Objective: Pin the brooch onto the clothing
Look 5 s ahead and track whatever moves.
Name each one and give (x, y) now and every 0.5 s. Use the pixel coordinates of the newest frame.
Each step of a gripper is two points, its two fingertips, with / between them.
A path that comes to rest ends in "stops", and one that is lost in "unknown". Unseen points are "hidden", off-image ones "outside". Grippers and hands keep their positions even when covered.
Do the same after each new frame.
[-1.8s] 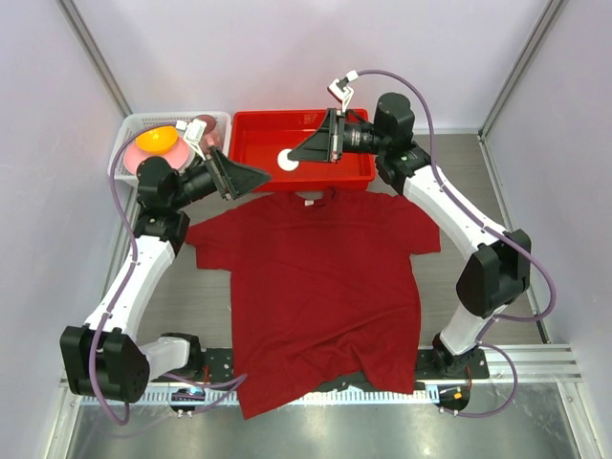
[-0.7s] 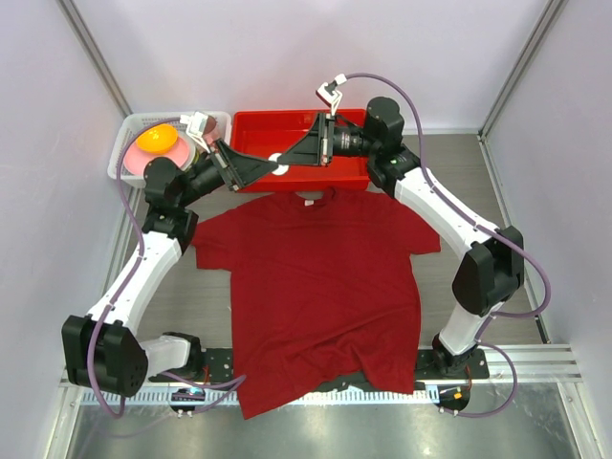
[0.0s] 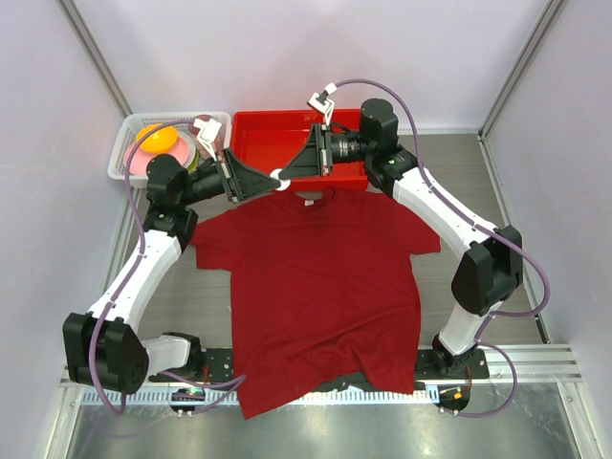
round brooch: (280, 180) (280, 185) (276, 192) (243, 226) (232, 240) (232, 239) (233, 241) (233, 244) (234, 245) stops
robot's left gripper: (280, 182)/(280, 182) (280, 188)/(280, 188) (275, 193)/(275, 194) (243, 227)/(244, 227) (232, 240)/(232, 240) (233, 240)/(233, 240) (233, 246)/(234, 246) stops
robot's right gripper: (279, 177)/(279, 177) (278, 183)/(278, 183) (277, 175)/(282, 171) (291, 202)/(316, 186) (289, 212)/(306, 205) (268, 233)/(285, 229) (263, 234)/(281, 230) (263, 235)/(275, 232) (263, 241)/(273, 239) (266, 236)/(276, 234) (270, 230)/(279, 229)

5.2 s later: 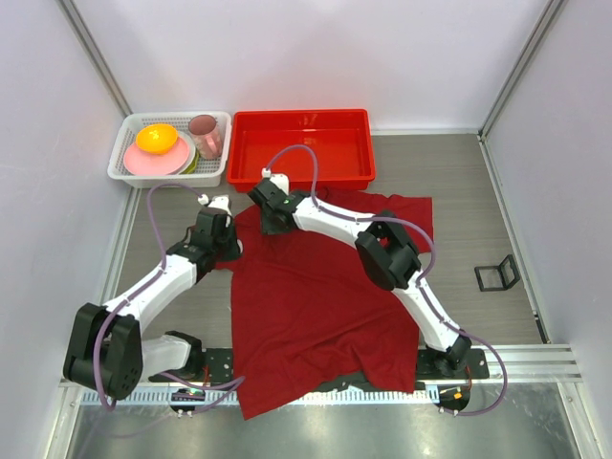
round brooch: (236, 248) (240, 245) (250, 240) (260, 234) (261, 233) (263, 231) (264, 229) (264, 228) (267, 227) stops
robot's left gripper: (237, 248)/(237, 248) (239, 248)/(240, 248) (252, 240)/(252, 240) (261, 235)/(261, 235) (261, 234)/(262, 234) (265, 231)/(266, 231) (268, 229)/(268, 229) (268, 229)/(268, 229) (271, 231)/(271, 231) stops
robot's right gripper: (268, 231)/(277, 230) (273, 231)/(273, 231) (272, 224)/(272, 224) (272, 226)/(272, 226) (269, 228)/(269, 228) (269, 226)/(269, 226) (272, 226)/(272, 226) (271, 226)/(273, 226) (260, 217)/(279, 222) (270, 212)/(286, 216) (290, 230)/(295, 230)

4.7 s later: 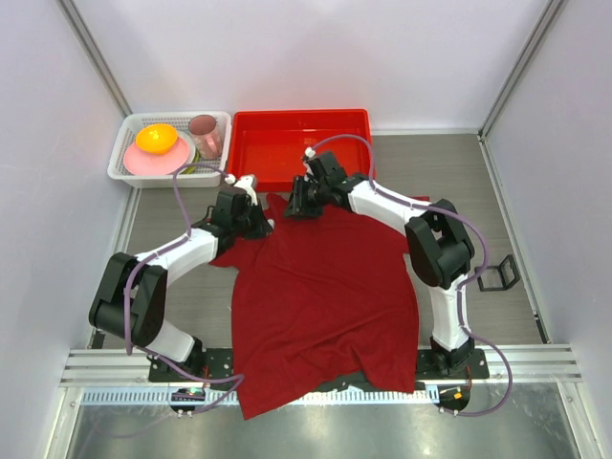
round brooch: (269, 225) (272, 224) (273, 222) (276, 222) (283, 230) (289, 237) (288, 242) (287, 241) (285, 233) stops
robot's left gripper: (270, 228)/(270, 228) (275, 227)/(275, 227) (273, 223)/(273, 223) (276, 224)/(276, 224) (284, 232)/(284, 232) (287, 241)/(287, 241) (286, 244)/(286, 245) (286, 243)/(286, 246) (278, 238)/(280, 243) (282, 234)/(282, 235) (282, 234)/(282, 235)
robot's right gripper: (284, 218)/(291, 219) (295, 237)/(298, 237) (296, 237)/(300, 237) (294, 237)/(301, 236) (302, 232)/(312, 220) (298, 241)/(300, 228) (293, 244)/(293, 236) (291, 243)/(291, 243) (291, 233)/(291, 233) stops

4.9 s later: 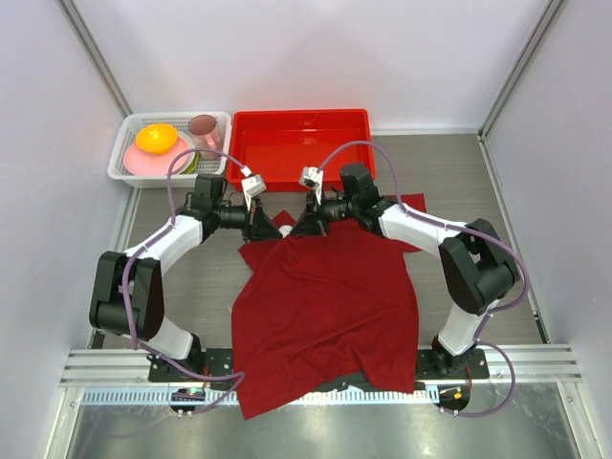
robot's right gripper: (291, 232)/(291, 232) (290, 233)/(290, 233) (290, 234)/(290, 234) (291, 240)/(292, 234) (297, 247)/(295, 235) (292, 247)/(291, 236) (287, 241)/(287, 239) (285, 236)/(285, 235) (284, 229)/(284, 229) (283, 227)/(283, 227) (287, 223)/(291, 220)

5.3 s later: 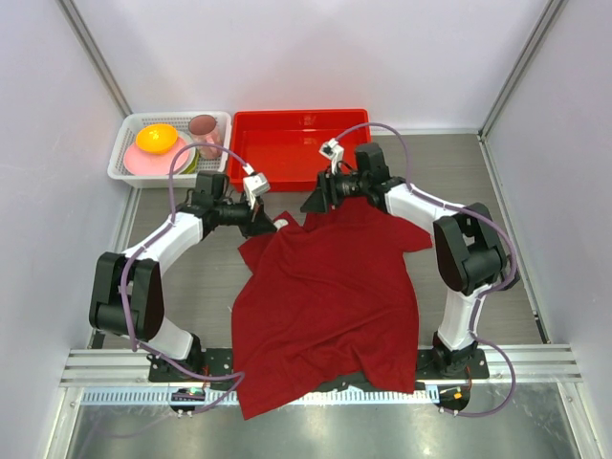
round brooch: (280, 225) (294, 246) (298, 253) (301, 257) (290, 247) (276, 228) (275, 224) (275, 224) (275, 224) (276, 227) (277, 234)
robot's left gripper: (277, 229)/(277, 229) (292, 246)/(293, 253) (265, 231)/(271, 243) (271, 232)/(274, 236) (223, 235)/(224, 236) (195, 233)/(195, 233) (213, 218)/(220, 222) (274, 210)/(278, 215) (282, 209)/(283, 210) stops
robot's right gripper: (301, 210)/(308, 204) (334, 216)/(344, 208) (362, 220)/(370, 214) (379, 222)/(384, 219) (394, 223)/(398, 221) (398, 222)/(402, 220) (383, 214)/(389, 210) (350, 259)/(351, 256) (340, 275)/(340, 273) (341, 290)/(341, 288) (346, 303)/(345, 300)

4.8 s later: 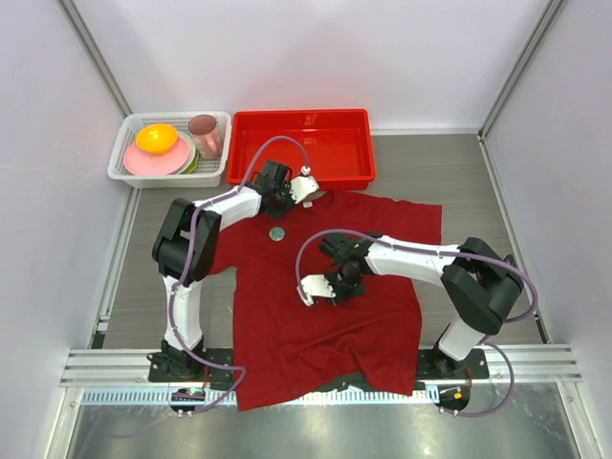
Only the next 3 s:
robot's left gripper: (281, 210)/(282, 211) (281, 206)/(284, 212) (246, 210)/(256, 222) (219, 240)/(227, 246) (213, 230)/(222, 236) (195, 156)/(225, 171) (211, 199)/(241, 199)
robot's right gripper: (345, 300)/(344, 298) (348, 302)/(346, 297) (377, 246)/(382, 237) (402, 238)/(408, 233) (401, 228)/(408, 222) (398, 171)/(427, 156) (359, 200)/(385, 189)

